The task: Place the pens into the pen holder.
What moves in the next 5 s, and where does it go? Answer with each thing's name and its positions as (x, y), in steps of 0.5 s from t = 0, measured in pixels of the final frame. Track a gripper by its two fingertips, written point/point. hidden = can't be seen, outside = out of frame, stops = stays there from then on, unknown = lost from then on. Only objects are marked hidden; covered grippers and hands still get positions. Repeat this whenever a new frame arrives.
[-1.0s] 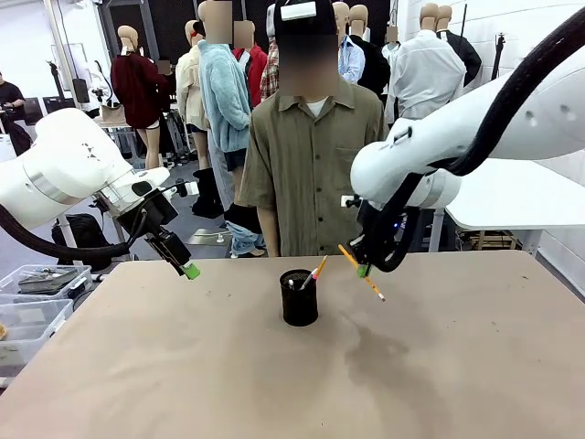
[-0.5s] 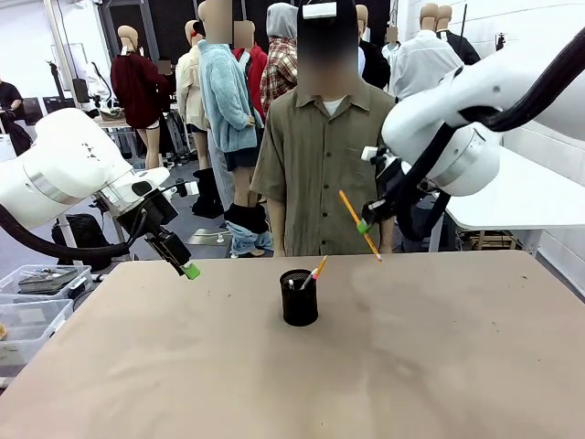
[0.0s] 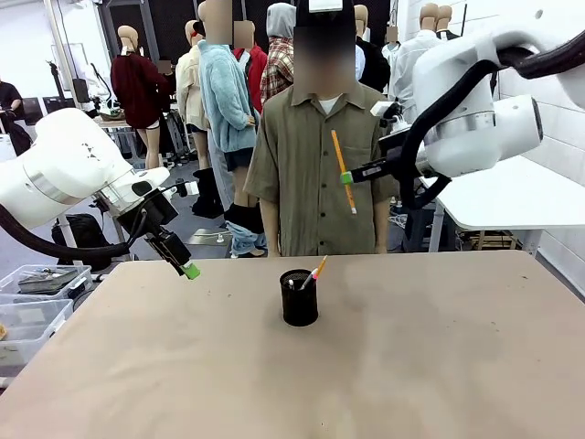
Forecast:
orange pencil: (344, 172) (303, 188) (288, 207) (277, 225) (281, 236) (281, 244) (283, 251) (284, 257) (284, 259) (283, 262) (282, 265)
robot's right gripper: (346, 180)/(344, 180) (302, 198)/(301, 199) (277, 220)/(277, 221) (278, 231)/(278, 232) (284, 241)/(284, 242) (283, 249)/(283, 250) (285, 255)/(286, 256) (286, 260)/(286, 261) (285, 259)/(286, 260) (285, 266)/(286, 267) (285, 269)/(286, 270)

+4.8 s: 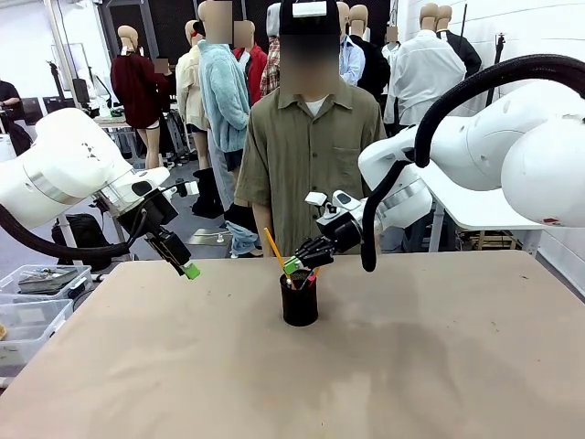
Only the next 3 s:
orange pencil: (282, 264) (283, 268) (286, 281) stops
robot's right gripper: (285, 269)/(285, 269) (284, 267)/(287, 270) (287, 261)/(291, 266) (306, 228)/(310, 234) (349, 219)/(348, 226) (402, 223)/(396, 227) (425, 227)/(415, 229)

